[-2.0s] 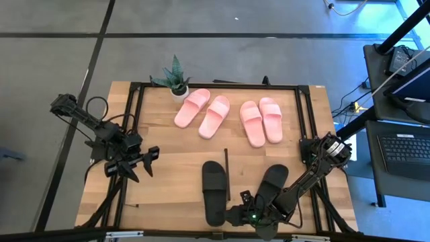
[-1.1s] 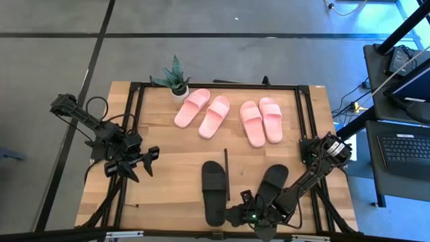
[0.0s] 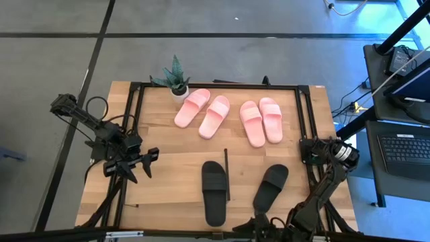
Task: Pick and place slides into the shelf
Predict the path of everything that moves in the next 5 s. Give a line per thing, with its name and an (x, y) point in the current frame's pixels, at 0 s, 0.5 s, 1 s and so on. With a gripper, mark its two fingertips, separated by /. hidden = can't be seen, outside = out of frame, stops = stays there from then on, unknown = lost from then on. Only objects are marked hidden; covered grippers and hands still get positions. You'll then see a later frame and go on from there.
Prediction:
black slide sandal: (214, 193) (214, 193) (214, 193) (214, 192) (214, 191) (213, 187) stops
robot's right gripper: outside/(232, 230) outside/(225, 238) outside outside/(212, 238) outside/(212, 229) (209, 236)/(211, 222) (209, 232)/(212, 218) outside/(218, 237) (234, 237)/(238, 227) (272, 201)/(279, 191) (272, 195)/(278, 185)

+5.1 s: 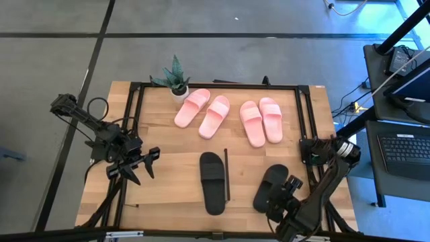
black slide sandal: (271, 188) (271, 188) (271, 190) (267, 199) (249, 203) (216, 178) (200, 174) stops
robot's left gripper: (153, 178)/(140, 184) (154, 179)/(142, 185) (154, 180)/(142, 186) (154, 180)/(142, 186) (154, 180)/(142, 185) (154, 180)/(142, 185) (160, 173)/(150, 178) (161, 169)/(151, 174) (164, 166)/(154, 172) (174, 147)/(171, 159) (184, 154)/(181, 166)
robot's right gripper: (272, 194)/(279, 184) (273, 185)/(281, 177) (278, 183)/(281, 180) (277, 192)/(277, 191) (256, 185)/(256, 184) (219, 149)/(219, 149) (201, 157)/(201, 156) stops

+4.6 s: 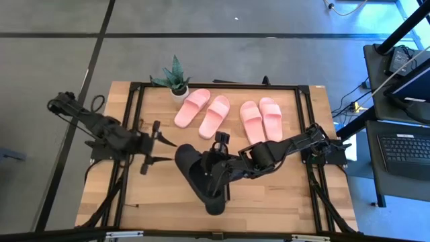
black slide sandal: (198, 175) (198, 174) (198, 173) (199, 173) (198, 172) (195, 172) (185, 173) (180, 173) (171, 171) (168, 173) (167, 177)
robot's left gripper: (178, 147)/(175, 159) (183, 155)/(180, 166) (182, 153)/(180, 165) (185, 151)/(184, 162) (186, 154)/(185, 158) (183, 157)/(183, 160) (172, 163)/(172, 165) (171, 159)/(170, 161) (161, 154)/(161, 155) (165, 156)/(165, 157) (165, 157)/(165, 158)
robot's right gripper: (199, 157)/(199, 156) (200, 157)/(200, 156) (199, 156)/(199, 155) (198, 153)/(198, 153) (198, 153)/(198, 152) (197, 157)/(199, 149) (204, 167)/(208, 150) (209, 179)/(213, 163) (206, 164)/(213, 150) (202, 159)/(210, 146) (201, 160)/(209, 146)

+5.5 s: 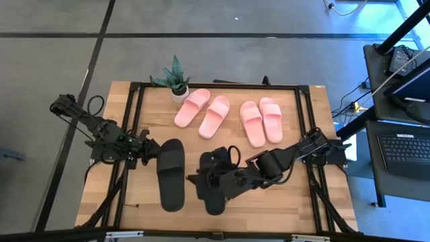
black slide sandal: (171, 175) (173, 171) (174, 169) (173, 169) (172, 168) (171, 172) (177, 183) (183, 193) (184, 200) (185, 207) (186, 209)
robot's left gripper: (168, 156)/(168, 157) (169, 152)/(169, 153) (169, 151)/(170, 152) (169, 150)/(170, 152) (169, 149)/(170, 152) (168, 136)/(170, 144) (156, 124)/(158, 135) (157, 124)/(157, 136) (158, 125)/(158, 137) (158, 125)/(158, 137) (155, 147)/(152, 159)
robot's right gripper: (187, 178)/(196, 173) (185, 198)/(195, 199) (175, 204)/(183, 203) (176, 202)/(180, 202) (176, 202)/(179, 202) (177, 206)/(180, 205) (180, 217)/(183, 216) (197, 239)/(199, 237) outside outside (180, 241)/(181, 241)

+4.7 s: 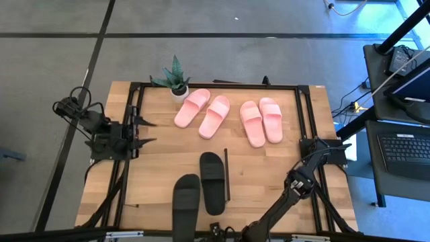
black slide sandal: (185, 210) (186, 208) (187, 206) (188, 204) (189, 202) (189, 200) (190, 197) (191, 194) stops
robot's left gripper: (157, 128)/(157, 140) (158, 163)/(152, 173) (166, 190)/(157, 198) (166, 204)/(157, 213) (170, 210)/(161, 218) (172, 208)/(163, 217) (178, 201)/(170, 210) (179, 200)/(171, 209) (177, 200)/(168, 209) (165, 182)/(156, 192) (165, 178)/(156, 187)
robot's right gripper: outside (180, 240)/(181, 241) (180, 237)/(181, 238) (181, 235)/(182, 236) (181, 230)/(183, 231) (182, 229)/(183, 230) (182, 227)/(184, 229) (184, 221)/(186, 223) (185, 219)/(186, 221) (186, 216)/(187, 219) (187, 215)/(188, 218)

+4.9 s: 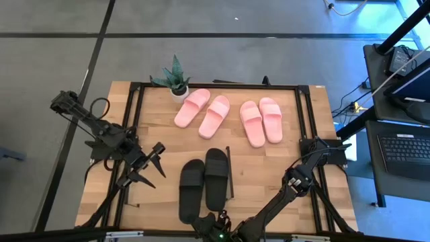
robot's right gripper: (188, 215)/(188, 218) (189, 219)/(189, 222) (192, 227)/(192, 230) outside/(197, 241) (189, 241)/(192, 234) (182, 241)/(185, 233) (182, 231)/(186, 224) (184, 225)/(189, 219) (183, 237)/(186, 230) (184, 230)/(189, 223) (186, 225)/(190, 218)

